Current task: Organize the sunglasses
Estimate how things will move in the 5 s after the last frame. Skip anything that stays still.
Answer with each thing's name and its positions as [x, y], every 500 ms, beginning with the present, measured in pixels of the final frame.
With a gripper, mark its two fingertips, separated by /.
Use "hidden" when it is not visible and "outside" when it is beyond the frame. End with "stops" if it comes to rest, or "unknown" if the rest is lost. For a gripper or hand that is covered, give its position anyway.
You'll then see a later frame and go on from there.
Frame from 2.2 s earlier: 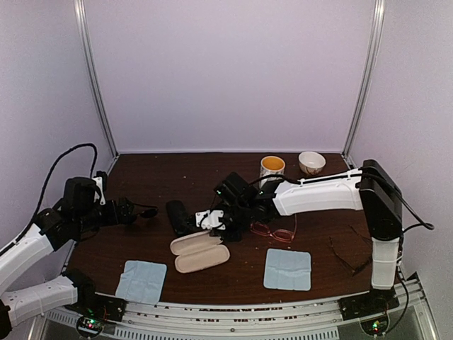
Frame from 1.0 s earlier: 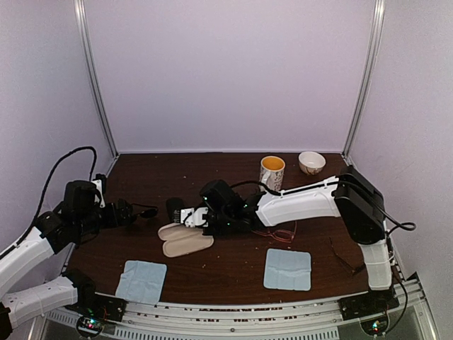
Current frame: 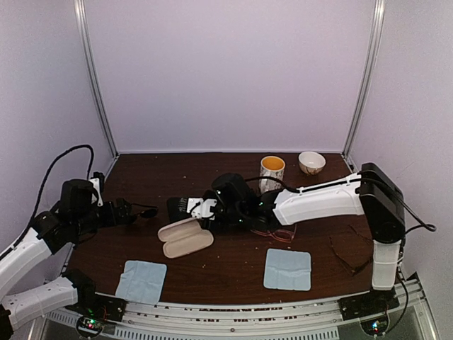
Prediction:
light blue cleaning cloth: [287, 270] [287, 270] [287, 270] [287, 270] [287, 270] [286, 270] [274, 263] [253, 256] stops
robot's left gripper: [105, 209]/[130, 205] [113, 196]/[136, 193] [131, 192]/[151, 193] [138, 191]/[158, 193] [141, 192]/[160, 195] [141, 193]/[161, 196] [144, 195]/[163, 198] [149, 196]/[167, 200] [161, 190]/[179, 194] [179, 198]/[196, 202] [196, 224]/[214, 231]
robot's right gripper: [199, 220]/[202, 201] [223, 212]/[233, 190] [255, 220]/[269, 205] [263, 246]/[276, 238] [261, 260]/[270, 255] [266, 258]/[267, 257] [252, 254]/[252, 254] [229, 247]/[229, 247] [228, 236]/[238, 231] [249, 239]/[259, 234] [252, 257]/[259, 254]

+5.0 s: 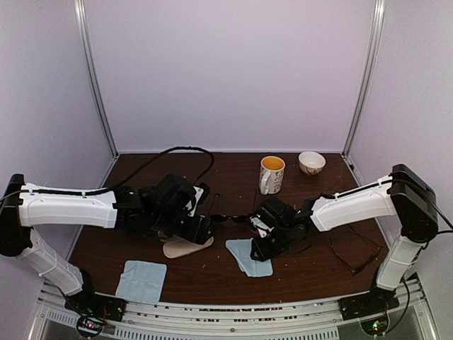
robot's left gripper: [196, 224]/[214, 231] [195, 239]/[212, 247] [207, 246]/[221, 258] [229, 250]/[237, 266] [242, 258]/[246, 270] [243, 264]/[246, 277] [245, 266]/[245, 267] [243, 267]/[243, 267] [237, 271]/[237, 271] stops
robot's right gripper: [252, 257]/[259, 254] [253, 248]/[260, 245] [257, 247]/[266, 244] [283, 223]/[295, 221] [294, 231]/[306, 229] [294, 232]/[306, 229] [294, 232]/[306, 230] [291, 246]/[303, 245] [275, 260]/[287, 258] [269, 263]/[279, 261] [270, 262]/[272, 261]

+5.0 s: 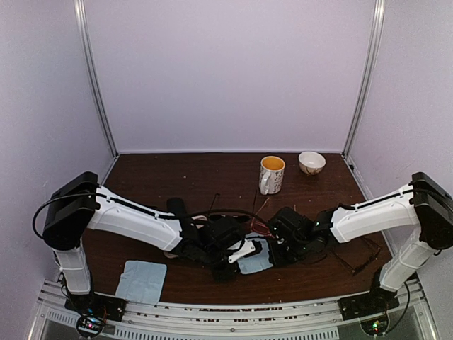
robot's left gripper: [236, 272]/[236, 272] [235, 272]/[235, 272] [235, 275]/[235, 275] [235, 279]/[235, 279] [235, 279]/[235, 279] [236, 276]/[236, 276] [235, 271]/[235, 271] [233, 267]/[233, 267] [231, 267]/[231, 267] [229, 265]/[230, 265] [229, 263]/[229, 263]
robot's right gripper: [270, 262]/[272, 261] [270, 261]/[270, 261] [273, 265]/[274, 265] [274, 268]/[274, 268] [277, 269]/[277, 269] [276, 266]/[276, 266] [274, 261]/[274, 261] [272, 257]/[273, 257] [271, 255]/[271, 255] [270, 255]/[272, 254] [269, 251]/[273, 250]

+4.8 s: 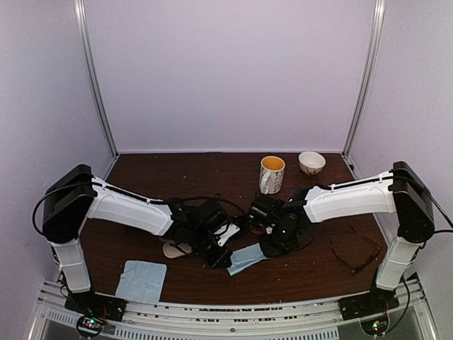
robot's left gripper: [229, 265]/[229, 265] [229, 261]/[229, 261] [227, 259]/[227, 259] [227, 257]/[227, 257] [226, 257]/[226, 257] [227, 257]/[227, 257] [226, 258]/[226, 258] [226, 258]/[226, 258] [222, 253]/[226, 256] [226, 254]/[232, 265] [229, 262]/[233, 275]
robot's right gripper: [270, 254]/[273, 253] [269, 248]/[274, 247] [270, 241]/[277, 240] [273, 248]/[283, 248] [268, 247]/[277, 249] [266, 252]/[274, 254] [262, 252]/[268, 254] [267, 256]/[268, 256] stops

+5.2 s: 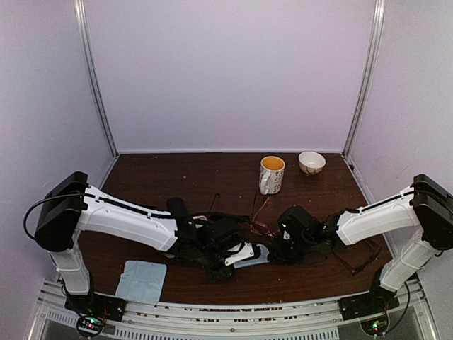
light blue cleaning cloth: [248, 256] [248, 256] [248, 256] [240, 258] [229, 261] [214, 264] [203, 265] [198, 262] [193, 259] [195, 261] [197, 265]
robot's left gripper: [229, 263]/[231, 275] [230, 263]/[232, 271] [231, 266]/[231, 266] [225, 259]/[225, 259] [209, 264]/[209, 264] [195, 265]/[195, 265] [183, 266]/[183, 266] [177, 260]/[177, 260] [171, 258]/[171, 258] [177, 261]/[177, 261] [177, 265]/[177, 265]
robot's right gripper: [269, 258]/[269, 258] [269, 258]/[269, 258] [269, 258]/[269, 258] [262, 254]/[262, 255] [250, 253]/[250, 253] [234, 253]/[234, 253] [221, 251]/[221, 251] [214, 247]/[215, 247] [211, 243]/[211, 243] [219, 251]/[219, 251] [219, 252]/[220, 252]

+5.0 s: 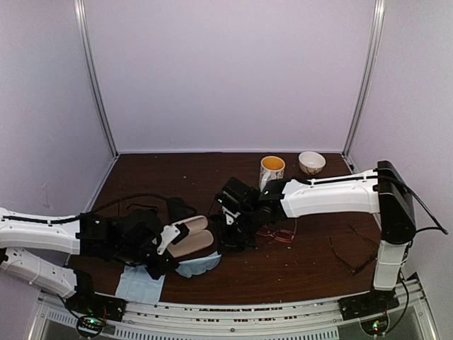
light blue cleaning cloth: [197, 266] [194, 264] [193, 257] [190, 251] [190, 249] [190, 246] [190, 245] [190, 244] [191, 243] stops
robot's left gripper: [177, 265]/[177, 265] [176, 262]/[176, 262] [170, 254]/[170, 254] [168, 247]/[168, 247] [167, 246]/[167, 246] [167, 243]/[167, 243] [168, 242]/[168, 242] [168, 242]/[168, 242] [166, 241]/[170, 243] [161, 232]/[171, 238] [154, 224]/[169, 232]
robot's right gripper: [219, 252]/[220, 252] [216, 249]/[216, 249] [210, 242]/[211, 243] [210, 237]/[210, 237] [208, 233]/[209, 233] [209, 233]/[209, 233] [209, 231]/[210, 231] [209, 230]/[209, 230] [206, 230]/[210, 231] [205, 228]/[217, 230] [214, 219]/[230, 222]

